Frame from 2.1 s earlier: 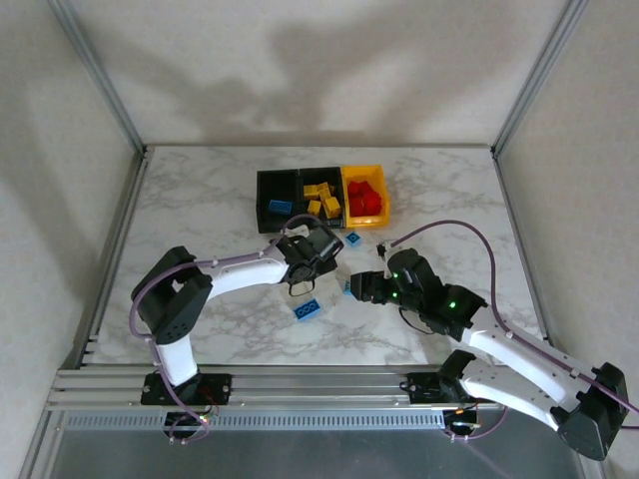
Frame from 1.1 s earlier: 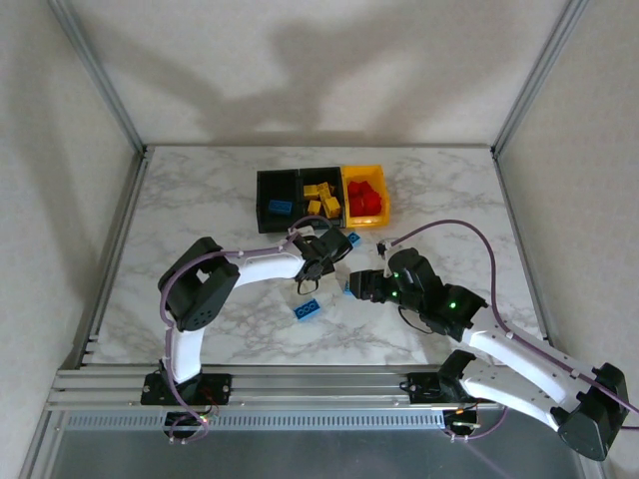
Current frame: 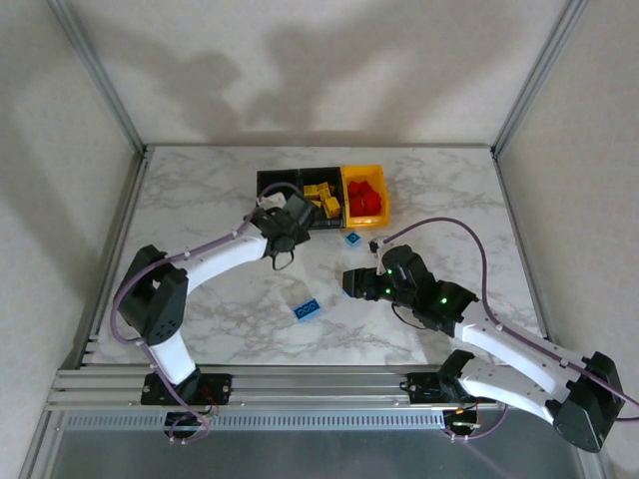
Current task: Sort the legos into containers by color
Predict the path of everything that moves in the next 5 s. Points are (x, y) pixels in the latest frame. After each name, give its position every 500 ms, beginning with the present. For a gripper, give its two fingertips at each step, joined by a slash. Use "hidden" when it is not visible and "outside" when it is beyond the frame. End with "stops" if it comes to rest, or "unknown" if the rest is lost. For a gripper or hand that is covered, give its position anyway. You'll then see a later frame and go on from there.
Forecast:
robot's left gripper: (284, 234)/(292, 231) (271, 194)/(278, 191) (275, 199)/(283, 195) (272, 201)/(287, 194) (290, 239)/(310, 234) (300, 276)/(324, 287) (300, 287)/(322, 303) (299, 301)/(315, 314) (302, 294)/(312, 301) (276, 217)/(288, 218) (277, 192)/(290, 190)
robot's right gripper: (345, 277)/(365, 274) (343, 275)/(363, 273) (343, 276)/(362, 274) (343, 275)/(362, 273) (348, 276)/(369, 273) (355, 278)/(376, 275) (355, 290)/(375, 287) (358, 303)/(378, 301) (360, 301)/(380, 299) (354, 295)/(373, 294) (352, 294)/(371, 293)

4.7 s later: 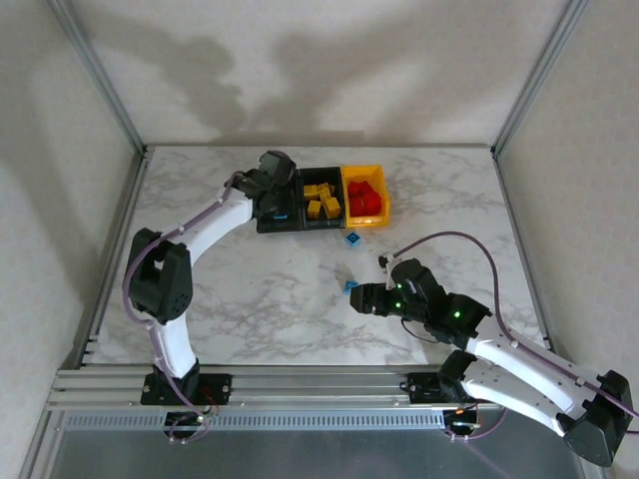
long blue lego brick: hidden hidden hidden (416, 287) (416, 287) hidden hidden hidden hidden hidden (272, 211)
robot's left gripper: (274, 204)/(287, 203) (278, 192)/(290, 190) (269, 199)/(287, 195) (285, 232)/(306, 229) (306, 267)/(327, 266) (309, 272)/(330, 270) (304, 269)/(325, 266) (252, 261)/(273, 249) (221, 264)/(239, 248) stops
robot's right gripper: (352, 294)/(371, 293) (352, 294)/(371, 292) (356, 285)/(378, 285) (402, 271)/(427, 282) (412, 273)/(434, 285) (407, 284)/(425, 293) (404, 284)/(410, 286) (351, 246)/(357, 247) (295, 223)/(302, 223) (273, 209)/(279, 209) (271, 209)/(284, 209)

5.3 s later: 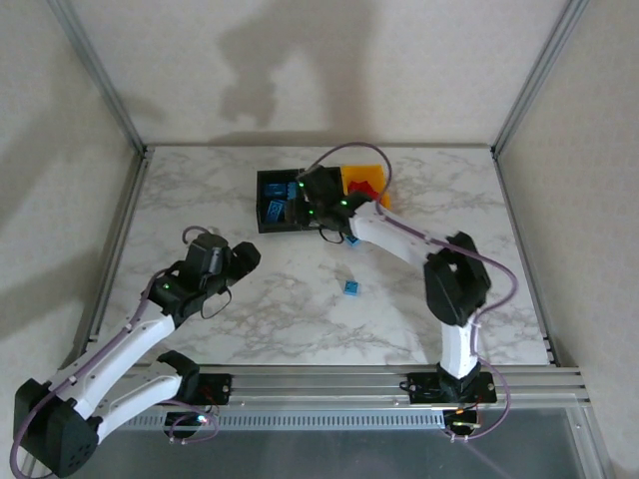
small square blue lego brick: (350, 287) (350, 287) (350, 287) (350, 287) hidden hidden hidden (281, 196) stops
robot's left gripper: (233, 267)/(253, 252) (277, 273)/(298, 265) (282, 273)/(302, 266) (275, 271)/(296, 264) (244, 270)/(263, 257) (225, 271)/(243, 255) (224, 272)/(242, 256) (223, 271)/(241, 255) (227, 271)/(245, 255) (255, 268)/(275, 256) (274, 257)/(294, 246)
robot's right gripper: (292, 214)/(308, 214) (335, 255)/(355, 256) (345, 282)/(364, 285) (345, 285)/(354, 286) (319, 243)/(327, 244) (289, 212)/(298, 212) (277, 194)/(285, 194) (275, 184)/(287, 186) (280, 191)/(295, 192) (325, 217)/(347, 219) (340, 243)/(362, 248)

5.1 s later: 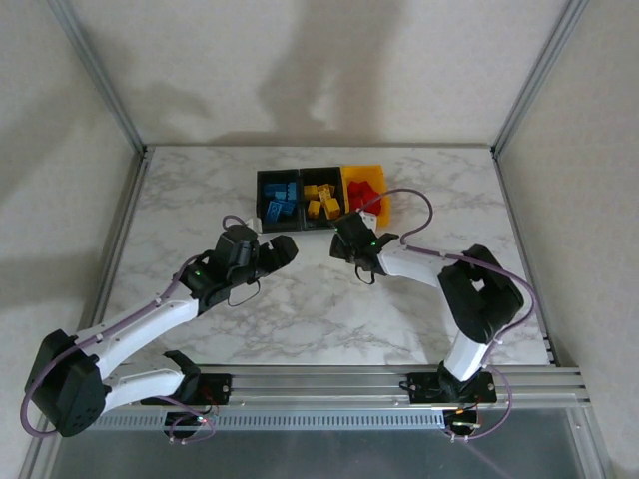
robot's left gripper: (273, 257)/(293, 246) (270, 258)/(290, 247) (270, 259)/(290, 248) (269, 259)/(289, 248) (255, 257)/(276, 243) (229, 263)/(247, 246) (222, 267)/(240, 249) (223, 268)/(241, 250) (223, 269)/(242, 251) (223, 266)/(247, 245) (222, 234)/(252, 216)
robot's right gripper: (340, 246)/(362, 251) (340, 243)/(361, 249) (345, 235)/(364, 242) (347, 235)/(360, 239) (338, 238)/(351, 240) (288, 211)/(301, 212) (268, 197)/(280, 198) (272, 189)/(285, 190) (270, 186)/(288, 188) (283, 183)/(307, 184) (348, 201)/(384, 204)

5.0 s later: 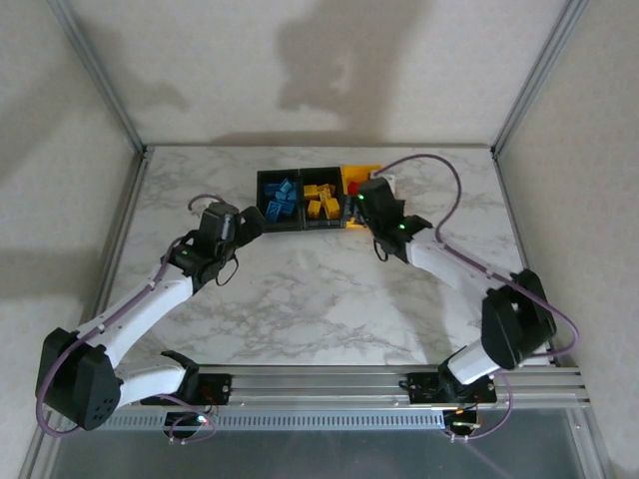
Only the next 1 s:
robot's left gripper: (221, 233)/(252, 215) (159, 247)/(193, 227) (163, 248)/(197, 231)
robot's right gripper: (350, 201)/(385, 205) (442, 221)/(477, 236) (450, 234)/(484, 249)

